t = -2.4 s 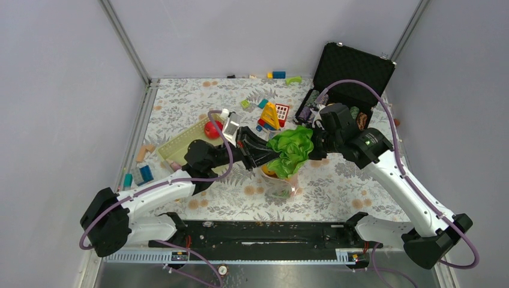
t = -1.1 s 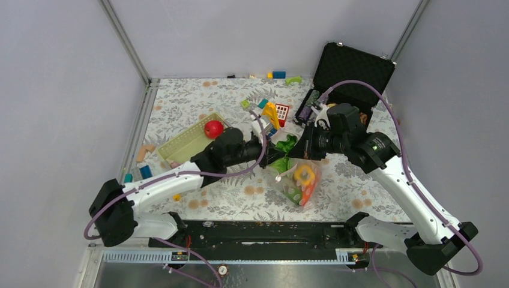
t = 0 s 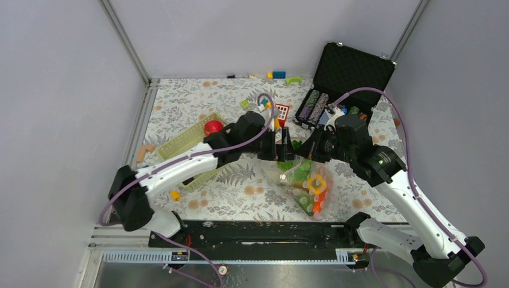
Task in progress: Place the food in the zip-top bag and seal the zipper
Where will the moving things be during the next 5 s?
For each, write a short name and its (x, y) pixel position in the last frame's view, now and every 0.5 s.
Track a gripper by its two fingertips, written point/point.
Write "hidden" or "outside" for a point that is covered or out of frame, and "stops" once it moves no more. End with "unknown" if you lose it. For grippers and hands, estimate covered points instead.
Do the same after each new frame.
clear zip-top bag: (304, 177) (302, 173) (302, 173) (296, 166) (271, 145) (282, 152) (285, 156) (286, 154) (288, 154) stops
green toy lettuce: (293, 162) (295, 158) (294, 159) (291, 160) (272, 146) (283, 152) (287, 150) (286, 154) (287, 153) stops
orange toy carrot: (320, 201) (316, 200) (315, 200) (316, 201) hidden (278, 179) (282, 177) (282, 179) stops
green toy cucumber: (305, 204) (301, 201) (300, 200) (292, 197) (255, 176) (273, 185) (276, 185) (275, 187) (276, 188) stops
robot's left gripper: (281, 156)/(299, 158) (251, 141)/(271, 144) (257, 148)/(267, 148) (275, 148)/(275, 148) (274, 128)/(274, 128) (287, 137)/(287, 137) (281, 132)/(282, 132) (276, 130)/(282, 132) (217, 119)/(239, 114) (195, 132)/(214, 122) (200, 136)/(217, 124)
robot's right gripper: (295, 151)/(295, 151) (299, 148)/(299, 148) (298, 150)/(298, 150) (298, 146)/(298, 146) (291, 140)/(291, 140) (302, 149)/(302, 149) (319, 151)/(319, 151) (314, 149)/(314, 149) stops

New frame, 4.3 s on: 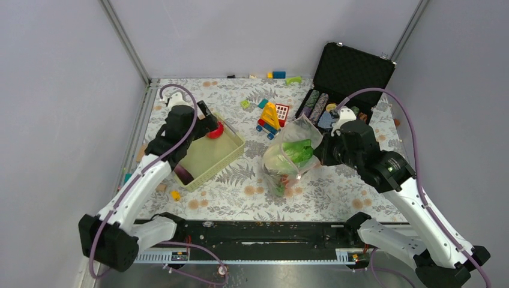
clear zip-top bag: (291, 155) (292, 155) (292, 155) (292, 155) (292, 155) (292, 155) (292, 155) (292, 155) (292, 155) (287, 154) (281, 155)
green toy lettuce: (289, 155) (290, 155) (290, 155) (290, 155) (290, 155) (290, 155) (290, 155) (290, 155) (290, 155) (285, 154) (279, 155)
red toy tomato: (214, 130) (214, 130) (214, 130) (214, 131) (216, 134) (218, 139) (220, 143) (223, 145) (220, 140) (224, 123) (255, 118)
robot's left gripper: (194, 129)/(215, 119) (198, 135)/(216, 123) (202, 136)/(219, 124) (202, 135)/(217, 121) (205, 134)/(218, 122) (208, 135)/(219, 124) (210, 143)/(223, 132) (218, 146)/(231, 137) (214, 144)/(227, 136) (215, 119)/(228, 113) (253, 107)/(265, 113)
robot's right gripper: (314, 151)/(314, 151) (315, 151)/(315, 151) (315, 150)/(315, 150) (314, 149)/(314, 149) (314, 149)/(314, 149) (314, 149)/(314, 149) (314, 149)/(314, 149) (314, 149)/(314, 149) (314, 149)/(314, 149) (307, 147)/(307, 147) (300, 147)/(300, 147)

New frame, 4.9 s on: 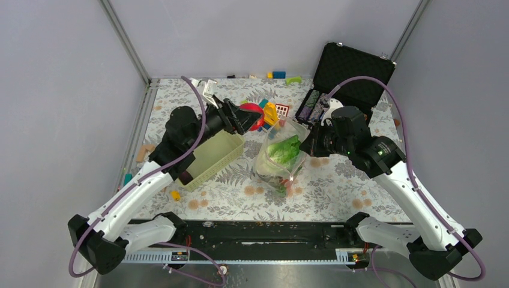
red toy tomato: (251, 116) (269, 126) (276, 147) (271, 159) (273, 164) (274, 164) (274, 162) stops
robot's left gripper: (248, 109)/(261, 112) (279, 114)/(291, 125) (280, 117)/(297, 132) (266, 115)/(287, 126) (190, 142)/(213, 131) (175, 171)/(195, 157) (175, 173)/(194, 157) (176, 177)/(194, 161) (176, 181)/(195, 165) stops

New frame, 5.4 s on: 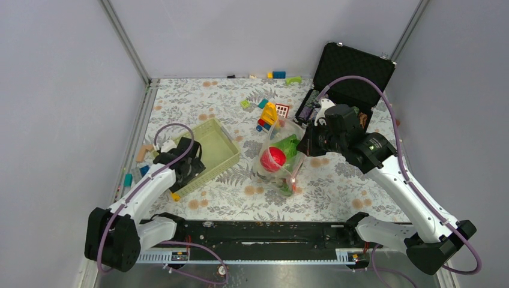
clear zip-top bag: (280, 157) (280, 157) (280, 157) (280, 157) (279, 157) (279, 159) (280, 161) (280, 162) (280, 163) (283, 163) (290, 163)
green toy lettuce: (282, 154) (282, 154) (282, 154) (282, 154) (280, 154) (280, 156) (282, 159) (284, 160) (286, 161) (289, 162) (295, 162)
red toy tomato: (273, 159) (273, 159) (272, 158) (272, 158) (270, 161) (269, 166) (271, 172) (270, 173) (268, 170) (270, 170) (275, 178)
purple toy eggplant: hidden hidden hidden hidden hidden (220, 123) (269, 129) (283, 132) (285, 142) (287, 151) (284, 159)
orange toy carrot: (292, 185) (292, 185) (292, 185) (292, 185) (292, 185) (293, 185) (294, 185) (294, 185) (294, 185) (298, 183) (311, 177)
green toy cucumber: (285, 189) (285, 189) (285, 189) (285, 189) (285, 188) (286, 188) (287, 189) (288, 189) (288, 190) (294, 189) (309, 185)
robot's left gripper: (177, 186)/(197, 172) (187, 177)/(204, 162) (181, 177)/(198, 163) (183, 175)/(192, 168) (184, 152)/(192, 145) (235, 121)/(241, 123) (279, 143)/(282, 150) (282, 146)/(291, 149) (275, 147)/(292, 151) (274, 147)/(296, 158) (247, 133)/(272, 143)

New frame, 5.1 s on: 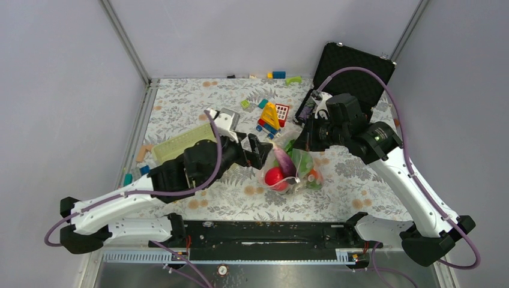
clear zip-top bag: (291, 163) (290, 164) (287, 165) (281, 163) (274, 157) (268, 153) (268, 153) (267, 154) (268, 154) (269, 157) (274, 176)
green toy lettuce: (296, 162) (293, 161) (290, 161) (283, 159) (273, 153) (264, 148) (262, 149) (260, 151) (263, 152) (268, 155) (280, 175)
red toy tomato: (276, 179) (274, 179) (271, 180) (266, 176) (264, 170) (262, 165) (261, 165) (260, 166) (262, 166) (263, 167) (260, 176)
purple toy eggplant: (283, 161) (280, 161) (277, 162) (274, 158) (277, 153) (278, 149) (277, 151) (276, 156) (277, 157) (279, 159) (275, 179)
orange toy carrot: (313, 176) (309, 175) (305, 177) (301, 181) hidden hidden hidden hidden hidden hidden hidden
green toy cucumber: (311, 185) (308, 183) (305, 185) (301, 189) hidden hidden hidden hidden hidden hidden hidden
robot's left gripper: (246, 135)/(272, 144) (246, 154)/(267, 165) (254, 154)/(268, 160) (262, 148)/(262, 148) (262, 137)/(262, 138) (258, 135)/(259, 135) (258, 135)/(259, 135) (256, 135)/(257, 135) (256, 132)/(257, 132) (269, 135)/(269, 136) (282, 152)/(282, 152)
robot's right gripper: (294, 145)/(294, 145) (292, 144)/(292, 144) (288, 147)/(288, 147) (288, 146)/(288, 146) (287, 138)/(294, 137) (287, 133)/(293, 130) (271, 133)/(278, 129) (262, 141)/(266, 138) (268, 142)/(280, 133) (281, 142)/(301, 126) (283, 146)/(303, 131)

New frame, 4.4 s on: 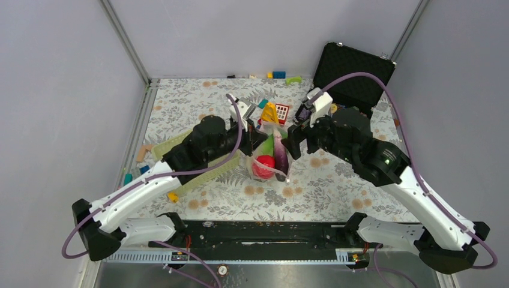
clear zip-top bag: (269, 154) (273, 174) (274, 189) (268, 196) (266, 199) (266, 197) (267, 196) (270, 196) (275, 192) (278, 189) (278, 187)
green toy lettuce: (266, 152) (278, 173) (285, 189) (274, 202) (269, 208) (272, 207) (273, 207) (275, 208) (279, 205) (280, 202) (279, 199)
red toy tomato: (263, 166) (260, 175) (254, 182) (247, 183) (248, 179) (251, 177) (252, 177) (254, 179) (258, 176) (263, 171) (266, 167)
purple toy eggplant: (280, 157) (275, 176) (267, 193) (250, 198) (245, 196) (248, 194) (249, 193) (251, 194) (257, 191) (261, 187) (263, 181)
yellow toy bell pepper: hidden hidden hidden (291, 201) (292, 204) (294, 205) (297, 204) (299, 203) (302, 201) stops
orange toy carrot: hidden hidden (278, 212) (296, 220) (295, 224) (296, 222) (297, 220) (300, 220) stops
robot's left gripper: (267, 135)/(268, 135) (282, 151)/(282, 151) (279, 162)/(279, 163) (267, 177)/(266, 178) (276, 177)/(275, 178) (279, 174)/(279, 175) (282, 172)/(282, 172) (283, 173)/(282, 175) (272, 145)/(271, 174) (240, 148)/(255, 166) (238, 152)/(247, 169)
robot's right gripper: (282, 140)/(303, 124) (282, 145)/(303, 130) (290, 170)/(302, 146) (284, 179)/(291, 151) (269, 186)/(272, 161) (278, 190)/(281, 165) (269, 186)/(273, 168) (273, 183)/(273, 180) (278, 178)/(278, 178) (282, 176)/(282, 176) (284, 172)/(284, 172)

